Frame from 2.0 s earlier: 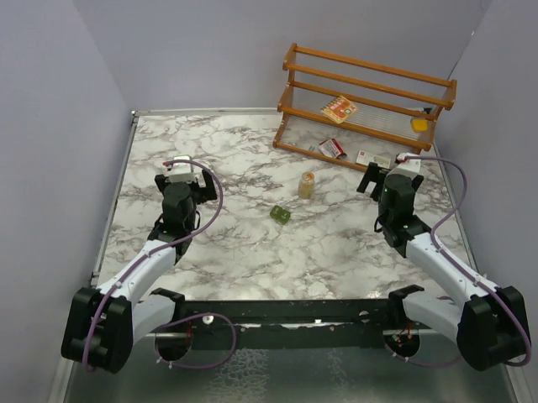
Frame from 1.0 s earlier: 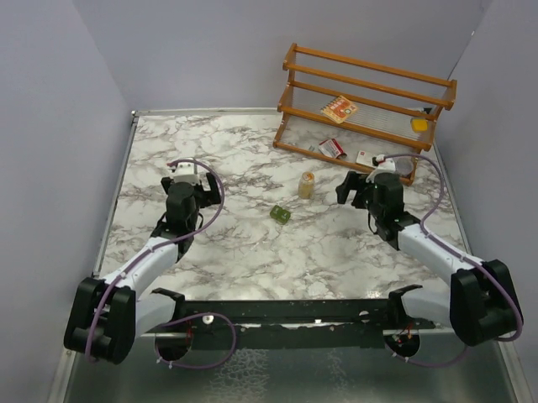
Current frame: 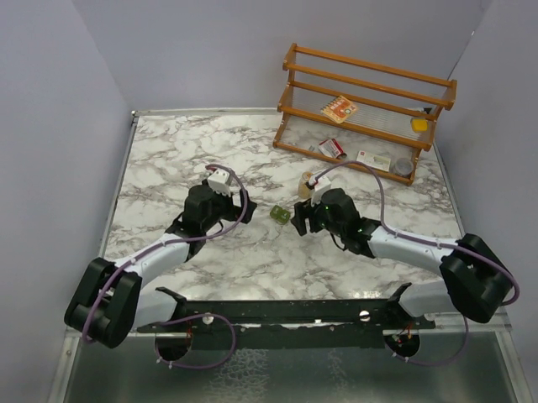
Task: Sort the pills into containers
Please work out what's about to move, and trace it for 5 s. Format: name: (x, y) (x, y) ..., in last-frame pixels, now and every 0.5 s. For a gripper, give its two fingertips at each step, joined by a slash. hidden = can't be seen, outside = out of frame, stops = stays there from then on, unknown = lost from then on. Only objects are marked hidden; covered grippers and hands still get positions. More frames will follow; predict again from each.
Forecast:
robot's left gripper: (232, 195)/(256, 203) (244, 198)/(264, 212) (244, 199)/(263, 213) (242, 197)/(262, 209) (237, 198)/(257, 208) (235, 197)/(255, 206) (235, 197)/(254, 206) (238, 200)/(248, 204) (247, 200)/(262, 213) (269, 198)/(273, 203) (275, 201)/(276, 206)
robot's right gripper: (294, 218)/(310, 210) (287, 219)/(302, 210) (281, 223)/(294, 212) (277, 221)/(291, 210) (278, 219)/(291, 209) (280, 220)/(291, 212) (280, 217)/(288, 211) (281, 217)/(288, 212) (282, 212)/(288, 206) (285, 214)/(291, 206) (284, 219)/(290, 211)

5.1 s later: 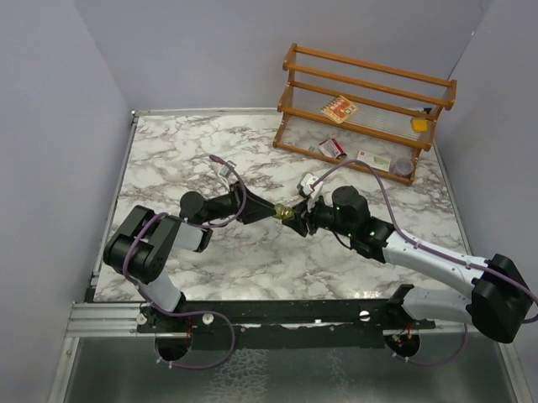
green pill box: (284, 212) (281, 212) (278, 212) (277, 210) (276, 205) stops
robot's right gripper: (284, 219)/(290, 210) (281, 219)/(286, 211) (279, 219)/(284, 210) (278, 217)/(284, 208) (276, 210)/(282, 202) (272, 214)/(286, 194) (282, 214)/(297, 193) (281, 213)/(296, 192) (277, 216)/(290, 196) (274, 212)/(286, 194) (276, 208)/(283, 198)

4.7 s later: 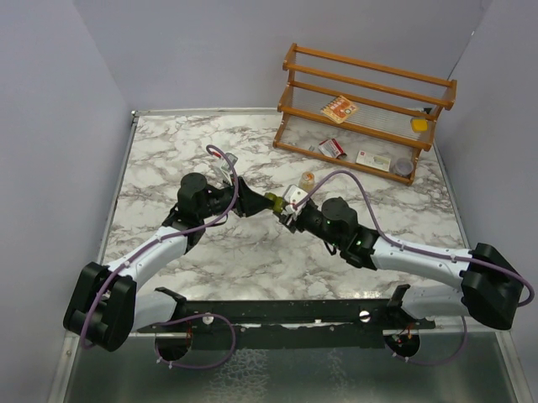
robot's right gripper: (276, 208)/(283, 197) (277, 209)/(283, 199) (276, 210)/(282, 200) (279, 209)/(286, 198) (280, 199)/(296, 180) (277, 213)/(290, 192) (282, 220)/(296, 196) (281, 218)/(299, 190) (273, 222)/(288, 193) (270, 222)/(284, 192) (271, 212)/(279, 196)

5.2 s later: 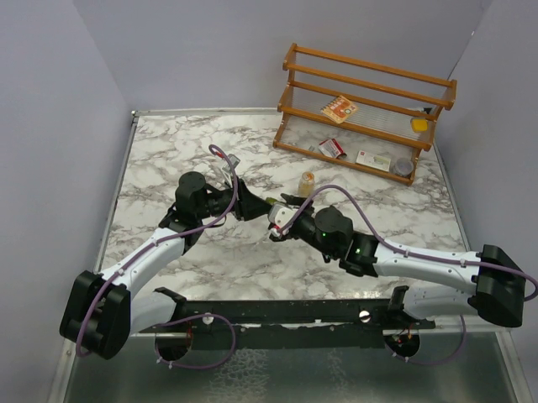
robot's right gripper: (272, 213)/(281, 195) (274, 212)/(283, 194) (277, 208)/(280, 202) (282, 212)/(287, 202) (289, 197)/(290, 196) (286, 211)/(301, 191) (283, 216)/(296, 196) (281, 213)/(294, 194) (283, 207)/(297, 189) (284, 202)/(298, 187) (286, 200)/(301, 185)

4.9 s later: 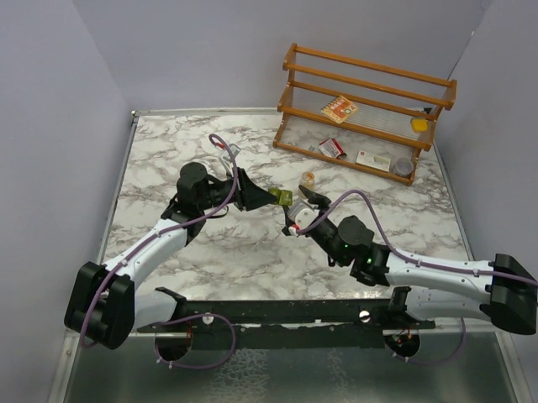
green pill box: (281, 196) (281, 198) (280, 200) (279, 203) (276, 204) (272, 205) (279, 210) (276, 223) (274, 229) (269, 230) (267, 231)
robot's left gripper: (275, 196)/(278, 197) (275, 198)/(277, 199) (275, 200)/(277, 202) (276, 203)/(278, 204) (274, 202)/(277, 205) (269, 202)/(277, 212) (235, 198)/(254, 204) (233, 203)/(240, 204) (238, 207)/(239, 208) (249, 216)/(249, 216) (261, 224)/(261, 224)
robot's right gripper: (286, 201)/(299, 186) (287, 198)/(301, 183) (287, 195)/(295, 186) (286, 193)/(287, 192) (284, 194)/(284, 194) (281, 198)/(281, 198) (290, 198)/(290, 198) (285, 215)/(285, 215) (279, 217)/(279, 217) (273, 219)/(273, 219) (272, 220)/(272, 220)

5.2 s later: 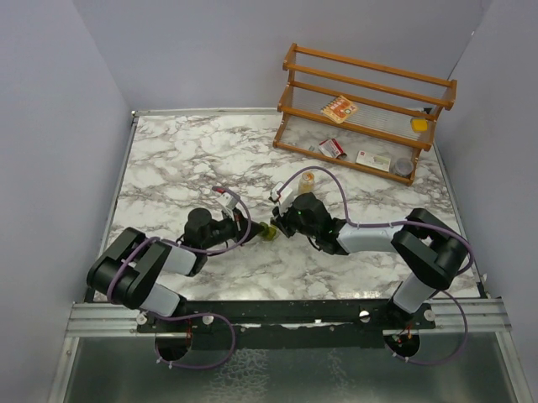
robot's left gripper: (264, 226)/(264, 226) (265, 227)/(265, 227) (269, 229)/(269, 229) (269, 224)/(269, 224) (268, 223)/(268, 223) (266, 217)/(266, 217) (244, 199)/(249, 202) (236, 202)/(242, 204) stops
robot's right gripper: (272, 220)/(272, 220) (272, 220)/(272, 220) (271, 217)/(271, 217) (272, 217)/(272, 217) (266, 217)/(273, 209) (271, 184)/(284, 175) (304, 166)/(318, 162) (302, 171)/(319, 165) (297, 174)/(314, 169) (299, 181)/(313, 177) (302, 180)/(310, 177)

